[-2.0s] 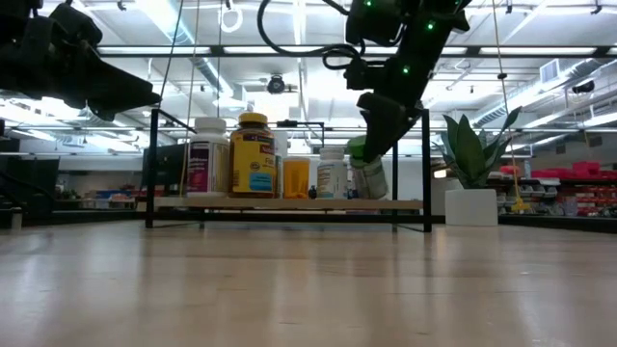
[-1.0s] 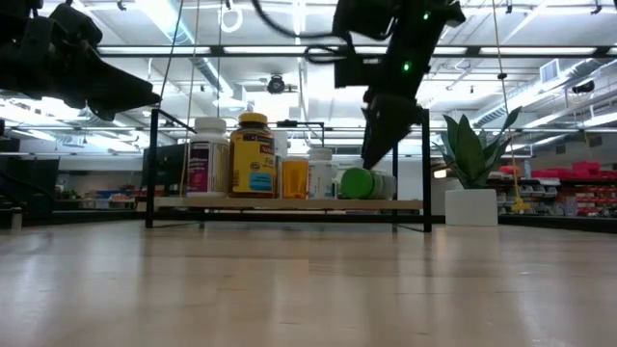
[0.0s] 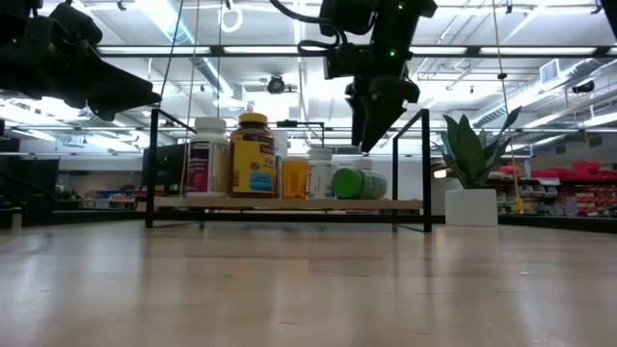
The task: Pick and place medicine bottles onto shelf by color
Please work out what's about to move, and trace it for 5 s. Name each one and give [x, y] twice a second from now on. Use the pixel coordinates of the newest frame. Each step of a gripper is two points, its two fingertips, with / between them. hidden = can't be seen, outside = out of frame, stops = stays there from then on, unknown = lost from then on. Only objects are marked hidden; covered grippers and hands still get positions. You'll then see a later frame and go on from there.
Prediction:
green-capped supplement bottle: [359, 184] [356, 184] [364, 184] [374, 184] [374, 183] [352, 150] [347, 87] [326, 93] [300, 87] [286, 67] [317, 101]
robot's right gripper: [365, 152]/[355, 146] [355, 159]/[343, 155] [372, 167]/[353, 161] [381, 186]/[356, 178] [376, 192]/[356, 185] [342, 156]/[337, 151] [328, 84]/[346, 83] [311, 81]/[340, 85] [275, 79]/[309, 88] [267, 55]/[303, 59] [310, 99]/[342, 99]

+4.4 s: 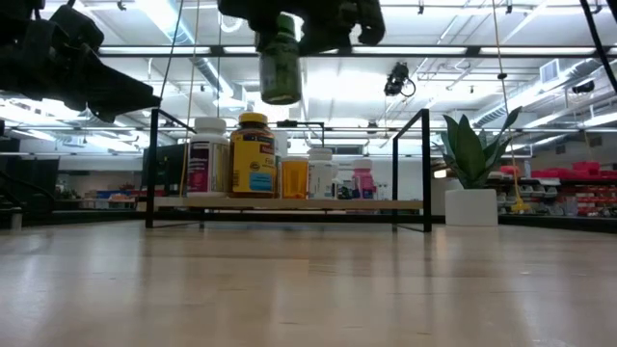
green-capped supplement bottle: [280, 60] [311, 94] [343, 128] [363, 152] [368, 161] [372, 170] [366, 170] stops
robot's right gripper: [260, 51]/[296, 57] [301, 96]/[334, 96] [334, 123]/[365, 121] [352, 147]/[382, 144] [354, 160]/[384, 158] [353, 169]/[391, 167] [335, 150]/[377, 145] [327, 102]/[367, 93] [254, 38]/[284, 36] outside/[270, 3] outside

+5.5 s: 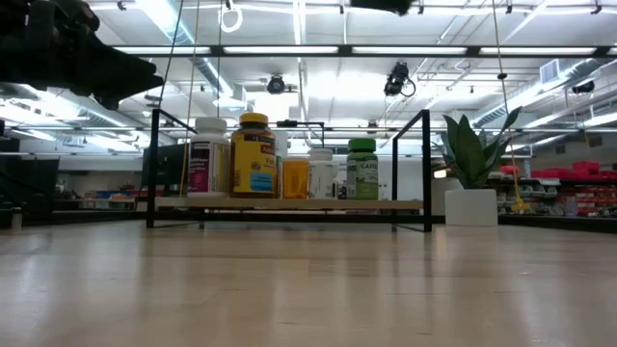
robot's left gripper: [164, 82]/[158, 71] [151, 47]/[133, 27] [144, 56]/[123, 37] [144, 64]/[123, 46] [144, 66]/[123, 46] [143, 71]/[121, 59] stops
robot's right gripper: outside/[346, 2] [412, 5]/[408, 22] [450, 23]/[443, 41] [460, 53]/[453, 69] [470, 75]/[462, 87] [464, 93]/[459, 102] stops

